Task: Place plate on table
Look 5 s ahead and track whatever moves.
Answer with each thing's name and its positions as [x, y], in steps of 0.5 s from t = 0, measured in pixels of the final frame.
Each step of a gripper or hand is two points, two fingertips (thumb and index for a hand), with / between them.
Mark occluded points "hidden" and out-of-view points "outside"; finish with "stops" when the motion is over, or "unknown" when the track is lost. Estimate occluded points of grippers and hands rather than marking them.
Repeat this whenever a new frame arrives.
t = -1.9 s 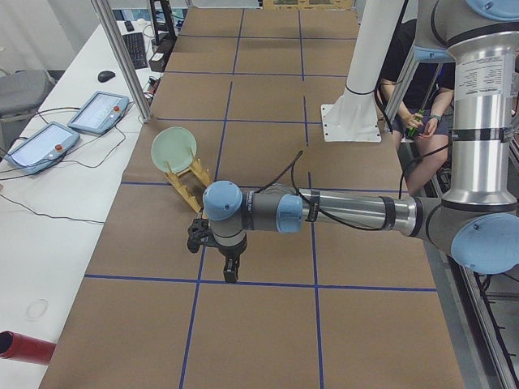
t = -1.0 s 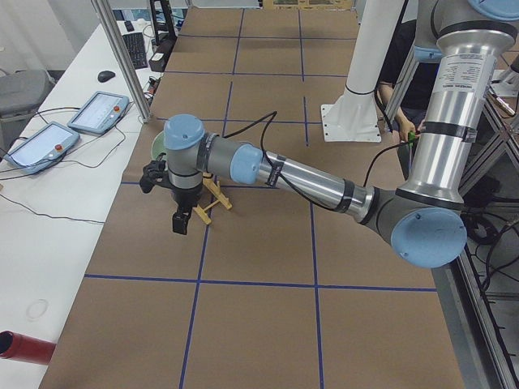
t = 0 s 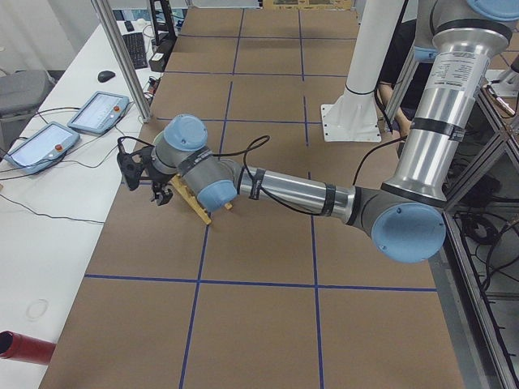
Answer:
pale green plate: hidden hidden [174, 150] [174, 150] [174, 150] [174, 150] [174, 150] [174, 150] [172, 141] [169, 131] [184, 122]
robot gripper: [161, 204]/[154, 199] [166, 178]/[161, 173] [170, 153]/[167, 147] [171, 141]/[168, 136] [171, 136]/[168, 130] [171, 135]/[168, 130] [171, 134]/[169, 130] [170, 134]/[169, 130] [167, 123]/[166, 120] [164, 111]/[163, 108] [180, 101]/[179, 97]

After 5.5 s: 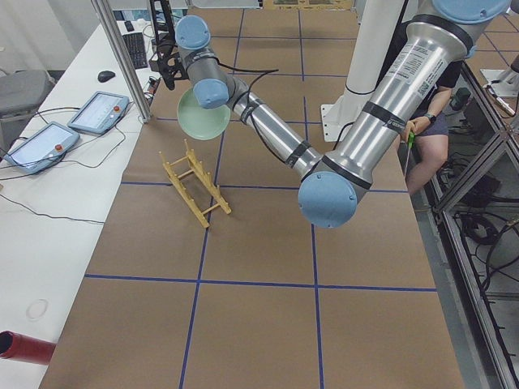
pale green plate: [204, 113] [215, 113] [226, 115] [233, 124] [237, 130] [240, 135] [240, 137] stops
robot gripper: [201, 92]/[200, 88] [215, 92]/[215, 88] [229, 95]/[229, 92] [238, 107]/[238, 104] [245, 116]/[246, 113] [249, 122]/[249, 118] [247, 121]/[247, 116] [245, 119]/[244, 114] [231, 111]/[230, 107] [209, 120]/[208, 116] [189, 168]/[184, 163]

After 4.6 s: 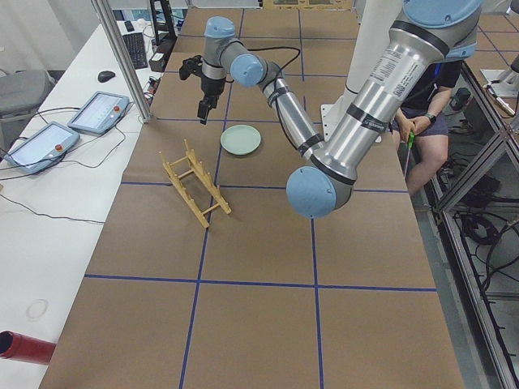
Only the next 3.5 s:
green-handled reacher stick: [408, 158] hidden hidden hidden [408, 158] [410, 155] [432, 122] [435, 98]
robot gripper: [203, 124]/[201, 119] [184, 185]/[178, 179] [192, 226]/[188, 221] [203, 265]/[201, 260] [214, 292]/[214, 287] [225, 303]/[226, 299] stops
human hand on the left: [414, 129]/[410, 137] outside outside outside [414, 129]/[410, 137] [415, 127]/[410, 136] [418, 121]/[415, 128] [419, 114]/[416, 120]

